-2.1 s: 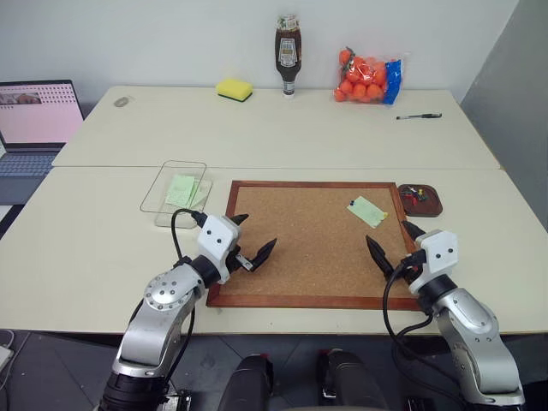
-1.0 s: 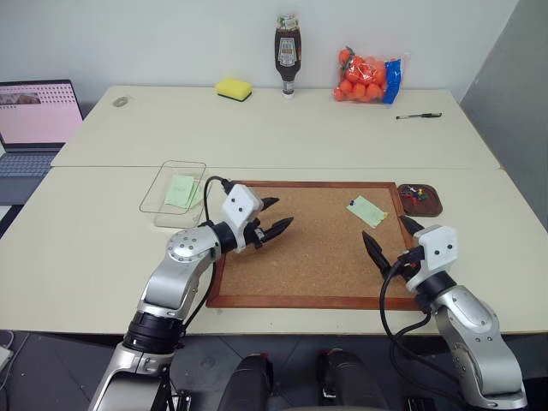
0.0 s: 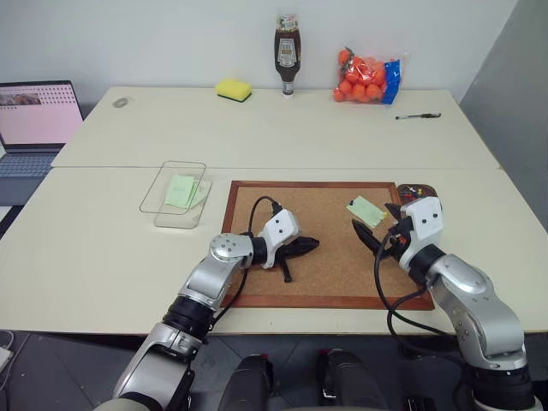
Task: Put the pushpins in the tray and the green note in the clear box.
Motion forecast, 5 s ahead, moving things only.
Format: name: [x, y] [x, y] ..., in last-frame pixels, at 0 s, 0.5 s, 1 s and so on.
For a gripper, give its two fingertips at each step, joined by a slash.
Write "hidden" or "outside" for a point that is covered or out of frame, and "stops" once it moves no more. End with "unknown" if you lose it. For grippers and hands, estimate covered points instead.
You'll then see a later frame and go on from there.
blue pushpin: [352, 203] hidden hidden hidden hidden hidden hidden hidden [414, 196] hidden hidden
left gripper: [319, 241]/[319, 243] [321, 243]/[321, 245] [323, 246]/[323, 248] [325, 248]/[325, 250] [326, 249]/[326, 251] [327, 252]/[327, 253] [328, 256]/[328, 257] [330, 259]/[330, 260] stops
right gripper: [352, 219]/[384, 204] [350, 206]/[376, 196] [350, 206]/[368, 198] [351, 205]/[360, 199] [357, 200]/[361, 197] [383, 193]/[386, 191] [415, 191]/[418, 189] [414, 199]/[417, 196] [396, 207]/[410, 199] [384, 211]/[397, 205] [381, 212]/[389, 207]

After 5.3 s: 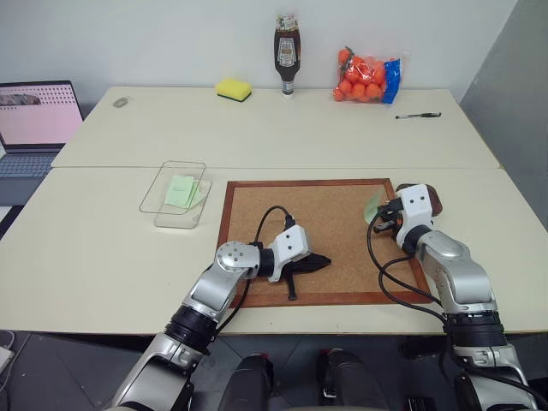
green note: [373, 206] [375, 208] [377, 210] [378, 211] [378, 211] [378, 211] [378, 211] [379, 209] [381, 195] [376, 194] [371, 193]
left gripper: [331, 260]/[331, 262] [332, 261]/[332, 263] [332, 262]/[332, 264] [333, 263]/[333, 265] [333, 263]/[333, 265] [332, 263]/[332, 265] [332, 263]/[332, 265] [332, 263]/[332, 265] [332, 263]/[332, 265] [328, 225]/[333, 236] [331, 191]/[342, 216]
right gripper: [379, 212]/[384, 209] [392, 208]/[394, 206] [406, 204]/[408, 202] [414, 202]/[417, 199] [400, 203]/[415, 194] [373, 218]/[389, 211] [365, 221]/[379, 214] [367, 218]/[371, 215] [365, 204]/[368, 202] [359, 204]/[362, 201] [355, 204]/[358, 202]

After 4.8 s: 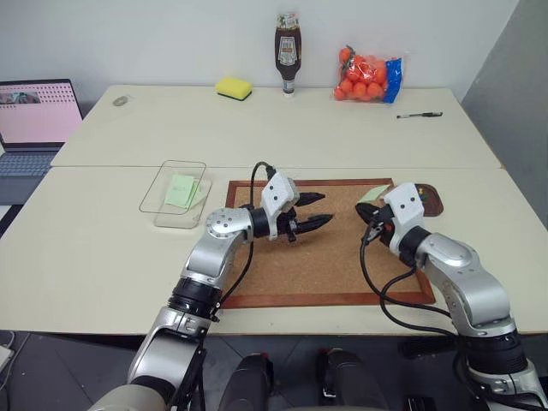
green note: [372, 195] [371, 192] [369, 191] [367, 189] [361, 189] [356, 189] [345, 185] [332, 180] [322, 177] [310, 176] [251, 172]
left gripper: [325, 196]/[334, 215] [336, 186]/[349, 213] [345, 177]/[361, 207] [352, 171]/[369, 201] [351, 178]/[361, 194] [351, 192]/[353, 193] [341, 186]/[342, 188] [328, 179]/[330, 181] [319, 178]/[320, 179] [307, 177]/[308, 179] [247, 173]/[249, 175]
right gripper: [355, 205]/[358, 203] [354, 203]/[357, 201] [352, 201]/[355, 199] [351, 200]/[353, 198] [348, 203]/[351, 200] [347, 201]/[349, 199] [360, 192]/[362, 190] [386, 190]/[389, 188] [411, 197]/[414, 195] [399, 200]/[409, 193] [355, 201]/[365, 185]

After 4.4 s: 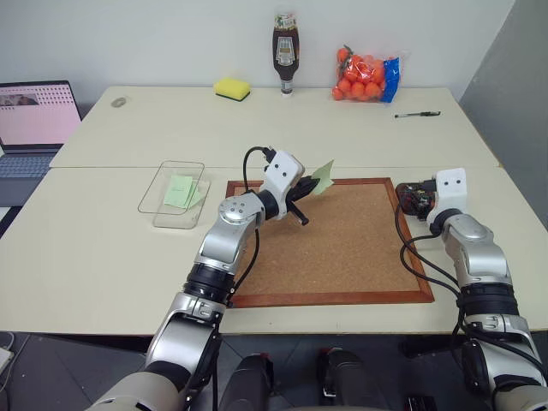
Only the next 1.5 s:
green note: [322, 177] [263, 173] [203, 168] [152, 167]
left gripper: [319, 178]/[320, 180] [259, 174]/[261, 176] [200, 170]/[202, 171] [149, 170]/[152, 170]
right gripper: [408, 200]/[418, 194] [364, 201]/[374, 187] [320, 201]/[330, 179] [283, 203]/[294, 176]

